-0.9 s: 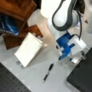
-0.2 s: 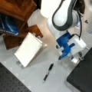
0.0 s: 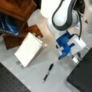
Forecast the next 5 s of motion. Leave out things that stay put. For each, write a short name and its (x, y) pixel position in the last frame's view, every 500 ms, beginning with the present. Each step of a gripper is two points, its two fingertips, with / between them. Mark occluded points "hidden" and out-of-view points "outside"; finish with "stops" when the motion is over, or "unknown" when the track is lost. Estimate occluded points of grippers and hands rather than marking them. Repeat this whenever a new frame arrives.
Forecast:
black jewelry box lid: (86, 75) (86, 75) (86, 75) (86, 74) (87, 73) (89, 74) (90, 76) hidden hidden hidden hidden
robot gripper: (78, 62)/(81, 60) (78, 62)/(80, 60) (78, 62)/(80, 60) (80, 60)/(83, 58) (86, 57)/(89, 54) (90, 55)/(90, 52) outside outside outside outside outside

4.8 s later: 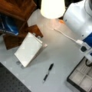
robot gripper: outside outside outside outside outside outside outside (70, 38)/(90, 44) (61, 35)/(84, 42) (57, 31)/(79, 39) (54, 28)/(74, 37)

